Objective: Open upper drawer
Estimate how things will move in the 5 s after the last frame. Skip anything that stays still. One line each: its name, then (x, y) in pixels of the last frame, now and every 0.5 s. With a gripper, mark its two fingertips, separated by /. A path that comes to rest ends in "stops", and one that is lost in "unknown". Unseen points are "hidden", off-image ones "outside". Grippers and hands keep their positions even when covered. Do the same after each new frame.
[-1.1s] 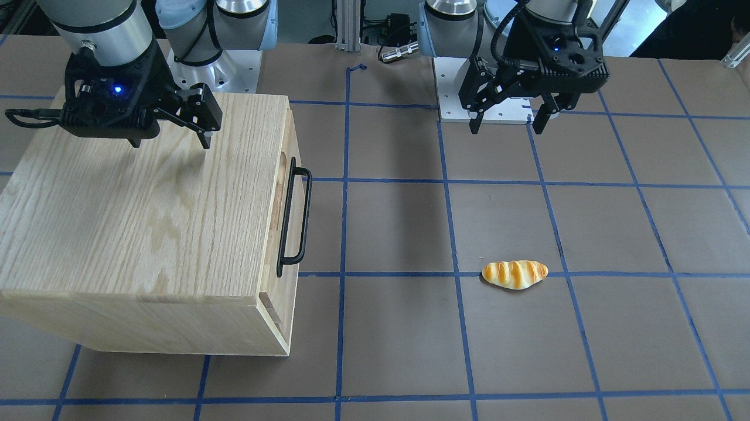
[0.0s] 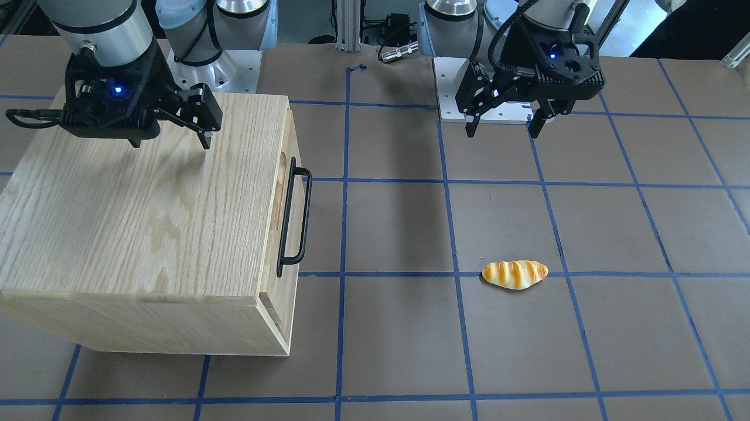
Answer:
wooden upper drawer with black handle: (190, 220) (190, 220) (190, 220) (190, 220) (195, 220) (209, 220) (273, 220) (310, 220) (332, 220) (353, 220) (353, 220)
right gripper: (470, 137)/(533, 137) (416, 163)/(478, 166) (365, 187)/(425, 193) (320, 204)/(379, 213) (299, 218)/(356, 229) (318, 227)/(373, 239) (383, 228)/(443, 237) (424, 217)/(486, 223) (450, 201)/(511, 204) (474, 185)/(535, 186) (478, 170)/(540, 171)

